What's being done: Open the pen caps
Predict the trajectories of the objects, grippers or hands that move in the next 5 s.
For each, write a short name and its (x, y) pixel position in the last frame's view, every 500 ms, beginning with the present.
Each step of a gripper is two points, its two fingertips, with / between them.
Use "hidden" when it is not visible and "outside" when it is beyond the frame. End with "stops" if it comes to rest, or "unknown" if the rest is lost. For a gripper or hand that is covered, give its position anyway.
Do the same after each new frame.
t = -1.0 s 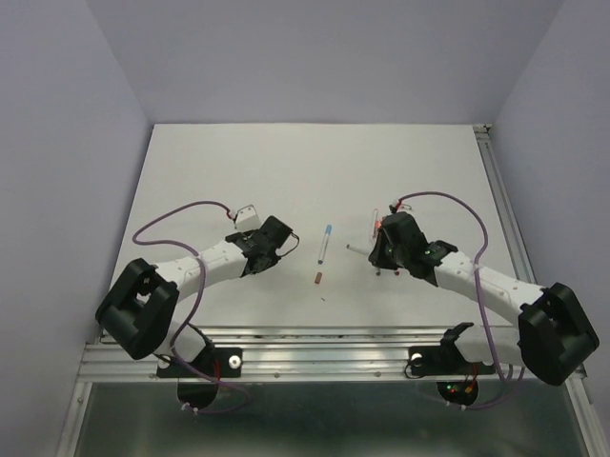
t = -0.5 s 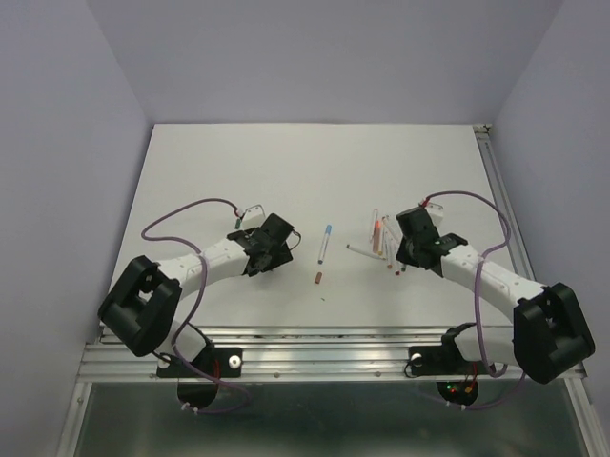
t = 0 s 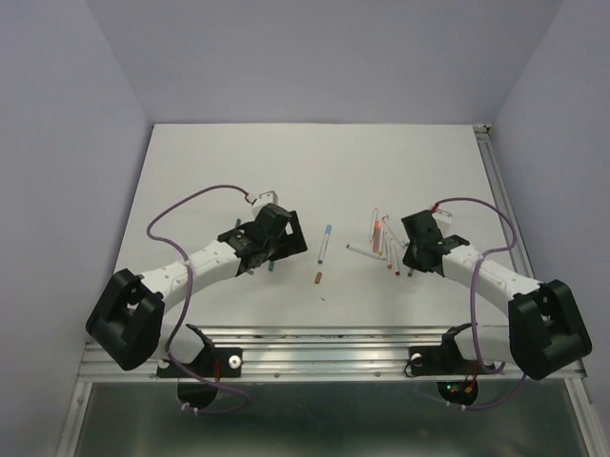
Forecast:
white pen body with blue end: (324, 248) (324, 248) (324, 248) (324, 248) (324, 248) (335, 248) (345, 248) (353, 254) (355, 256) (354, 254) hidden
robot's left gripper: (276, 251)/(304, 243) (298, 236)/(326, 232) (314, 220)/(340, 220) (315, 229)/(334, 232) (323, 232)/(331, 233) (327, 231)/(330, 231) (337, 222)/(339, 221) (348, 240)/(350, 239) (346, 236)/(348, 235) (331, 209)/(334, 207) (297, 198)/(299, 196)
robot's right gripper: (412, 261)/(415, 262) (409, 267)/(416, 270) (398, 259)/(427, 271) (398, 255)/(427, 268) (398, 255)/(427, 268) (379, 257)/(406, 266) (353, 260)/(370, 263) (339, 266)/(354, 268) (342, 267)/(344, 267) (336, 289)/(337, 288) (344, 301)/(346, 301)

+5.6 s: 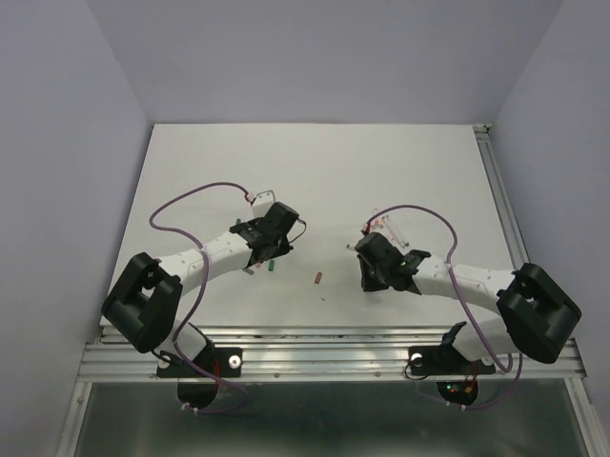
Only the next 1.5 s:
robot's left gripper: (279, 247)/(282, 246) (275, 256)/(282, 255) (272, 251)/(288, 248) (232, 218)/(260, 202)
robot's right gripper: (362, 284)/(367, 283) (362, 277)/(381, 274) (373, 254)/(405, 259) (396, 242)/(427, 254)

